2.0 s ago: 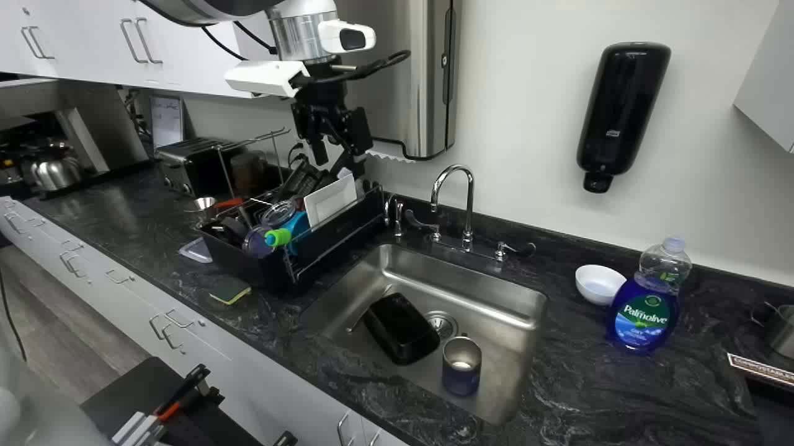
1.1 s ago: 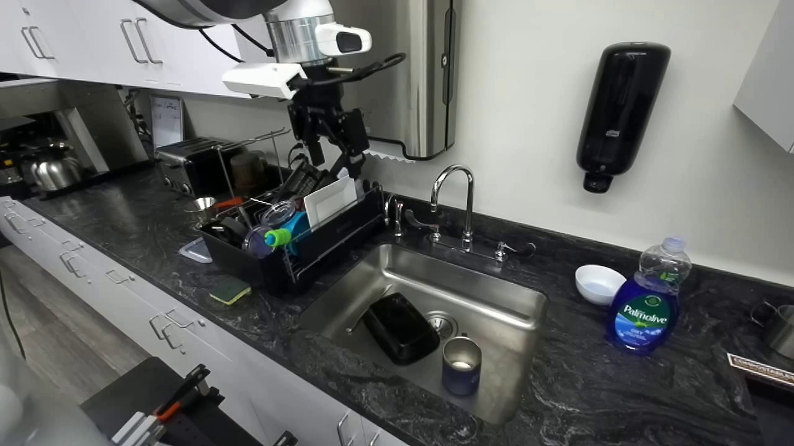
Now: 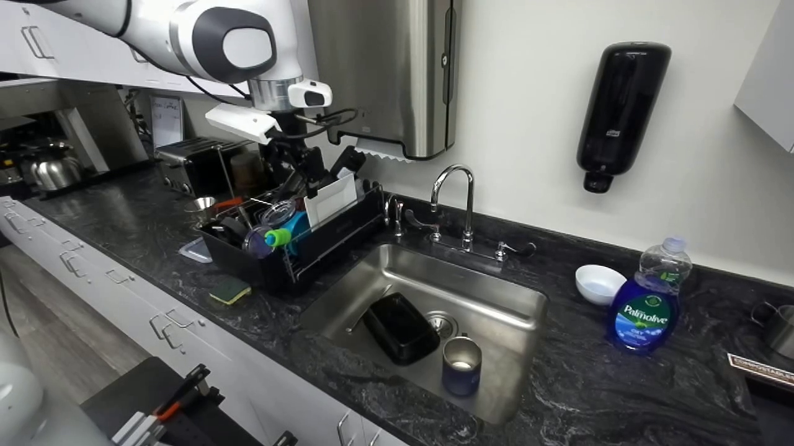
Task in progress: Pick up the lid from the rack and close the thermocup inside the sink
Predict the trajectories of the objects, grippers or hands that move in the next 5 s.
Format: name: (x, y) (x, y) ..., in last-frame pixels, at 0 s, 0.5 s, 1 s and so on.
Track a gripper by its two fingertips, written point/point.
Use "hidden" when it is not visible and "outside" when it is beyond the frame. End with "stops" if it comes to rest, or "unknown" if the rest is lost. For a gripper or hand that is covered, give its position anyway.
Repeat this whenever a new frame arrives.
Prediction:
gripper: (315, 195)/(284, 183) (299, 205)/(268, 190) (302, 211)/(269, 197) (304, 211)/(272, 198) (304, 211)/(272, 198) (309, 210)/(277, 197) (309, 218)/(279, 204) (306, 218)/(276, 204) (302, 217)/(272, 203) (297, 217)/(277, 208) (289, 214)/(286, 213)

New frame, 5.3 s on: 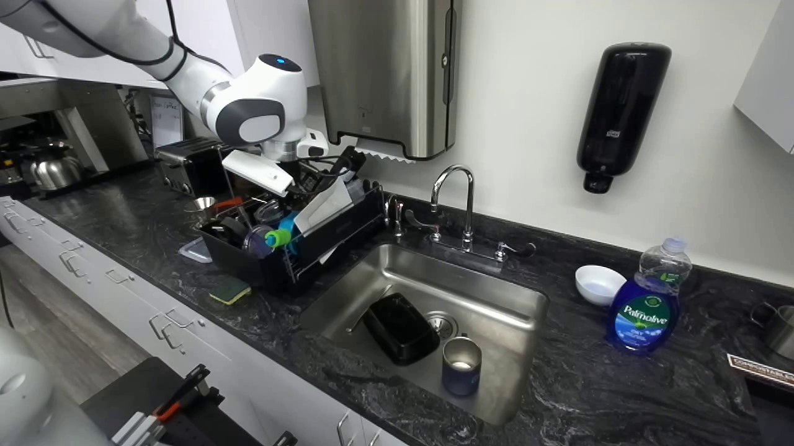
clear round cup lid: (270, 211) (272, 200) (294, 197) (334, 212) (367, 230) (378, 236) (377, 235) (382, 236) (406, 262) (435, 293) (461, 321)
gripper: (289, 214)/(285, 212) (288, 203)/(285, 202) (310, 198)/(306, 196) (350, 216)/(347, 214) (391, 242)/(388, 239) (396, 244)/(393, 241) (396, 244)/(393, 241) (398, 244)/(395, 242) (439, 274)/(436, 271) (462, 320)/(460, 316) (472, 333)/(470, 329)

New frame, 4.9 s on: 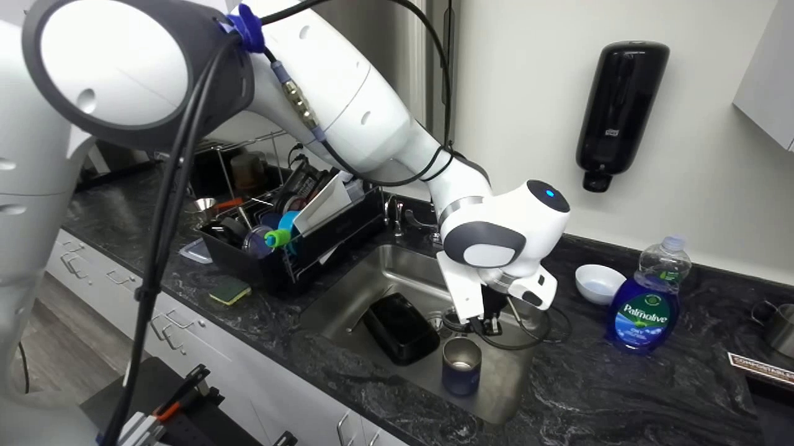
clear round cup lid: (460, 320) (465, 329) (466, 333) (468, 335) (469, 337) (467, 339) (464, 341) (467, 344) (466, 343) hidden hidden
gripper: (470, 332)/(469, 328) (476, 344)/(475, 340) (477, 344)/(475, 340) (476, 345)/(475, 340) (476, 344)/(475, 340) (470, 354)/(469, 350) (469, 361)/(468, 357) (473, 367)/(472, 363) (468, 363)/(467, 359) (468, 354)/(468, 350) (470, 353)/(469, 349)

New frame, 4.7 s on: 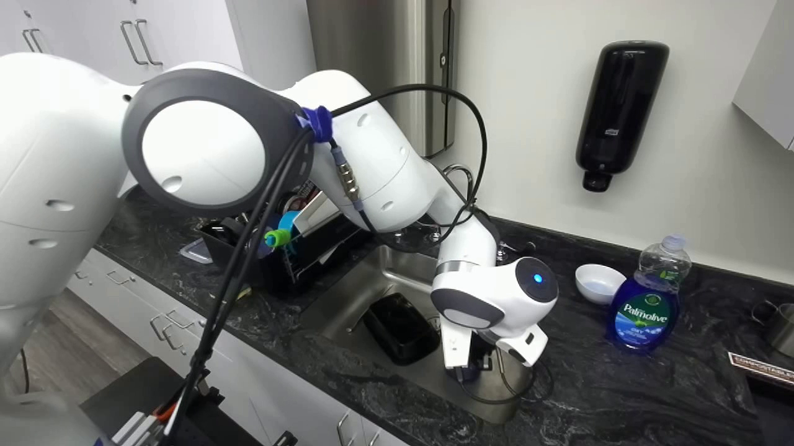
gripper: (470, 353)/(469, 349) (470, 353)/(469, 349) (472, 361)/(469, 342) (480, 363)/(472, 326) (481, 327)/(470, 293) (470, 308)/(461, 295) (465, 311)/(465, 311) (464, 328)/(463, 327) (465, 326)/(464, 325) (465, 334)/(465, 334) (462, 341)/(462, 341)

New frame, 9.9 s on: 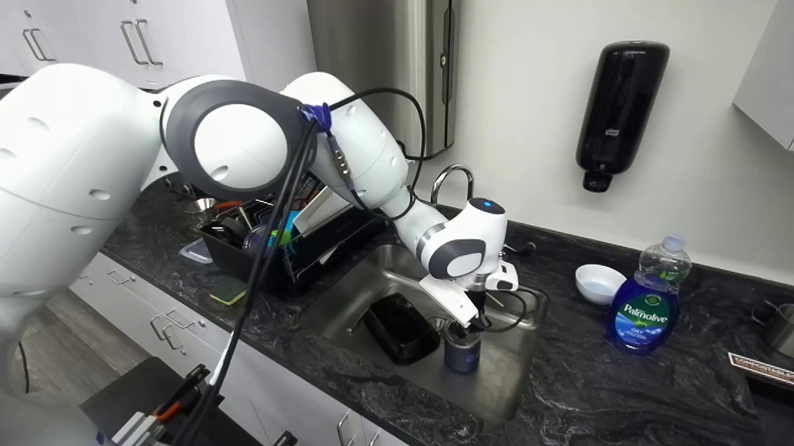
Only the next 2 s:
gripper: (463, 336)/(463, 336) (464, 336)/(463, 335) (464, 334)/(464, 334) (466, 324)/(466, 324) (462, 318)/(462, 318)

